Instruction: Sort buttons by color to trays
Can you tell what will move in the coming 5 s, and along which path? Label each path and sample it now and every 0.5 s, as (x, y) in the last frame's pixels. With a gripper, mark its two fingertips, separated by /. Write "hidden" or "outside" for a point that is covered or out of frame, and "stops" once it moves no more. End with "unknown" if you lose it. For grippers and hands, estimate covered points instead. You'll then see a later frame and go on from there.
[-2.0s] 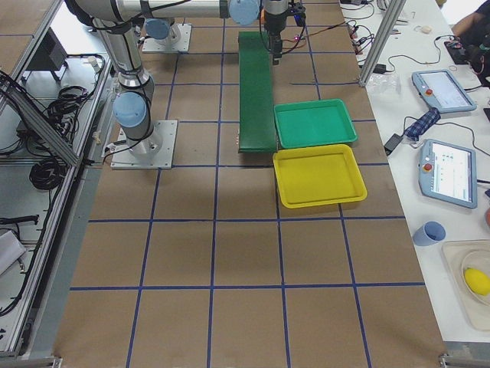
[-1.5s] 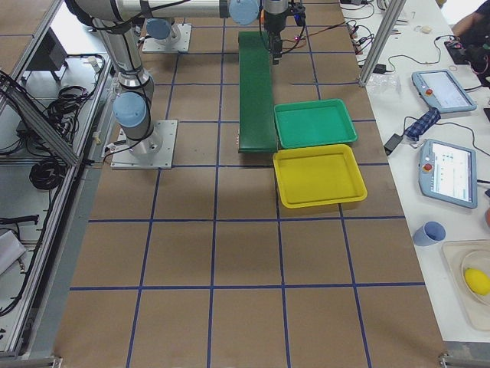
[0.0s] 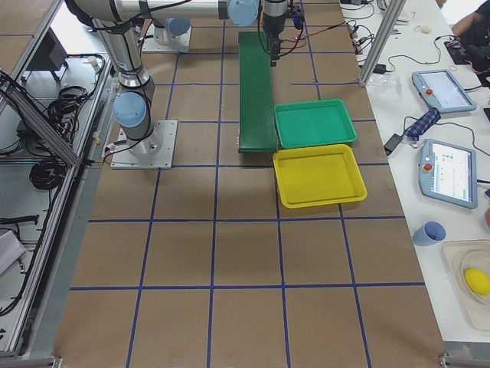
robot's left gripper: outside/(281, 1) (274, 1)/(278, 7) (273, 6)/(276, 10) (273, 5)/(275, 9) outside/(278, 1) (268, 7)/(274, 10) (262, 25)/(270, 29) (254, 33)/(262, 37) (247, 31)/(259, 38) (252, 19)/(265, 27) (257, 4)/(265, 12)

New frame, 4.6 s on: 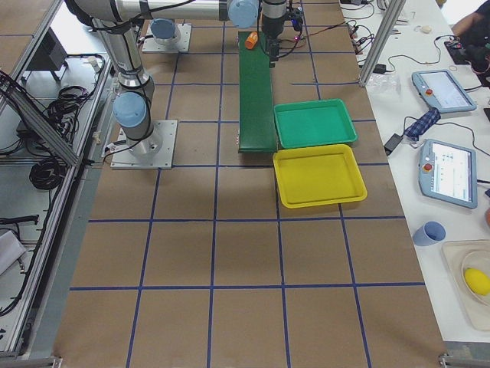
orange cylinder with white print: (251, 41) (252, 43) (252, 45) (252, 48) (252, 50) (252, 52) (252, 54) (253, 56) (253, 59) (253, 62) (253, 64)
robot's left gripper: (253, 12)/(265, 21) (260, 3)/(267, 12) (263, 6)/(273, 14) (258, 4)/(269, 10) (260, 8)/(274, 11) (258, 14)/(272, 17) (256, 17)/(269, 20) (258, 20)/(269, 22) (263, 21)/(270, 22) (262, 19)/(270, 19) (260, 26)/(268, 26)

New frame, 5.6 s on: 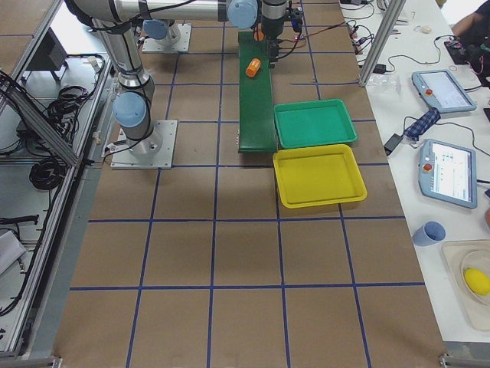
orange cylinder with white print: (253, 67) (253, 70) (253, 73) (253, 76) (253, 79) (254, 82) (254, 85) (254, 88) (254, 91) (254, 94) (254, 97)
plain orange cylinder: (259, 33) (257, 37) (256, 41) (254, 45) (254, 47) (254, 50) (254, 53) (254, 55) (254, 58) (254, 61) (254, 63)
robot's left gripper: (254, 38)/(263, 39) (253, 39)/(263, 41) (253, 33)/(269, 35) (258, 16)/(273, 19) (260, 6)/(273, 10) (267, 2)/(278, 7) (278, 2)/(283, 9) (280, 9)/(285, 16) (281, 16)/(284, 20) (279, 16)/(282, 18) (273, 12)/(278, 14)

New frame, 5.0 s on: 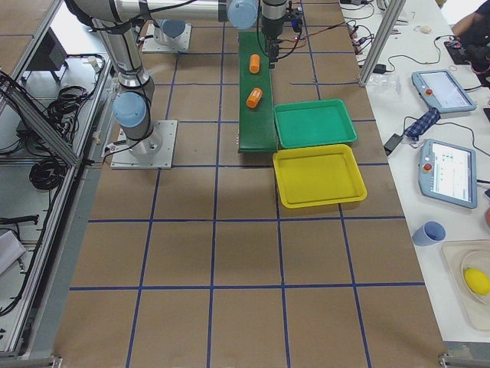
orange cylinder with white print: (254, 97) (254, 100) (254, 104) (254, 107) (255, 110) (255, 113) (255, 116) (255, 119) (255, 123) (255, 127) (255, 131)
plain orange cylinder: (254, 64) (254, 66) (255, 69) (255, 71) (255, 74) (255, 77) (255, 80) (256, 83) (256, 85) (256, 89) (256, 92)
green push button: hidden hidden hidden (256, 33) (256, 37) (255, 40) (255, 43) (255, 46) (255, 48) (255, 51) (256, 53)
robot's left gripper: (272, 12)/(277, 14) (264, 15)/(270, 17) (258, 26)/(265, 28) (251, 35)/(258, 36) (250, 30)/(264, 33) (249, 15)/(263, 20) outside/(275, 4) outside/(288, 3) (289, 5)/(294, 12) (293, 9)/(297, 17) (293, 15)/(295, 19)

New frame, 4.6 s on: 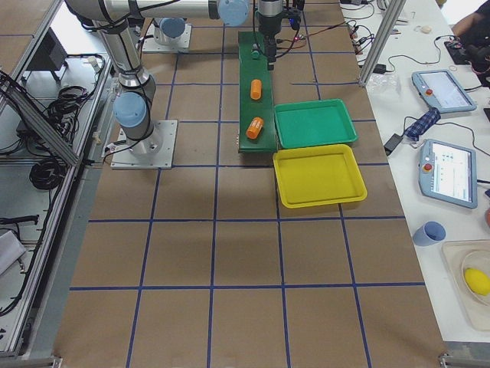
orange cylinder with white print: (255, 128) (255, 132) (255, 135) (254, 139) (253, 144) (248, 159) (243, 173) (238, 181) (234, 180) stops
plain orange cylinder: (256, 90) (256, 93) (256, 96) (256, 99) (256, 102) (256, 105) (256, 108) (257, 111) (257, 115) (257, 118) (257, 122)
green push button: (255, 51) (256, 54) (256, 57) (256, 60) (256, 63) (256, 65) (256, 68) (256, 69) hidden hidden hidden
robot's left gripper: (293, 11)/(297, 18) (293, 15)/(295, 19) (291, 10)/(294, 13) (281, 6)/(287, 8) (271, 15)/(277, 18) (261, 26)/(267, 29) (251, 36)/(258, 38) (248, 33)/(259, 36) (253, 17)/(268, 23) (256, 5)/(269, 10) (254, 4)/(266, 9)
robot's right gripper: (268, 56)/(270, 70) (274, 59)/(276, 72) (271, 64)/(271, 78) (269, 62)/(270, 75) (268, 64)/(269, 77) (265, 62)/(267, 76) (258, 67)/(261, 81) (249, 76)/(255, 91) (244, 89)/(254, 101) (242, 98)/(257, 106) (244, 104)/(260, 107)

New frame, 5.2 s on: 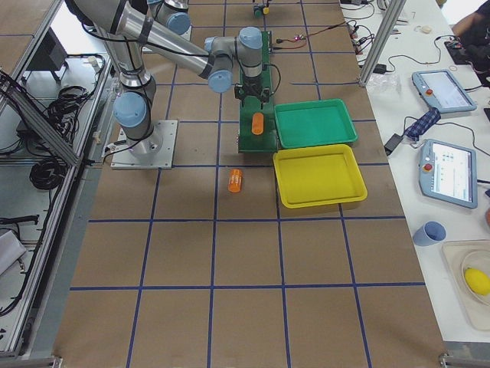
orange cylinder with white print: (235, 180) (235, 180) (235, 180) (235, 180) (235, 180) (235, 180) (233, 181) (227, 182) (221, 183) stops
plain orange cylinder: (257, 123) (258, 127) (258, 130) (258, 134) (258, 138) (259, 141) (259, 148) (260, 164) (261, 179) (262, 187) (263, 187)
green push button: hidden hidden hidden hidden hidden hidden (261, 98) (276, 101) (291, 104) (299, 112) (299, 119)
green push button: (257, 11) (257, 10) (256, 9) (251, 12) (251, 12) (251, 12) (251, 13) (255, 19) (259, 25) (258, 34) (256, 40)
robot's left gripper: (254, 6)/(266, 10) (253, 10)/(266, 13) (250, 11)/(262, 16) (249, 10)/(261, 15) (246, 8)/(258, 14) (245, 10)/(255, 17) (252, 12)/(256, 14) (254, 11)/(259, 13) (257, 22)/(262, 24) (257, 37)/(262, 38) (255, 34)/(267, 36)
robot's right gripper: (244, 106)/(261, 108) (242, 107)/(262, 108) (243, 108)/(263, 108) (244, 107)/(263, 107) (247, 102)/(266, 102) (248, 99)/(267, 99) (251, 100)/(264, 100) (266, 93)/(275, 93) (289, 100)/(299, 100) (289, 109)/(304, 107) (279, 102)/(300, 101)

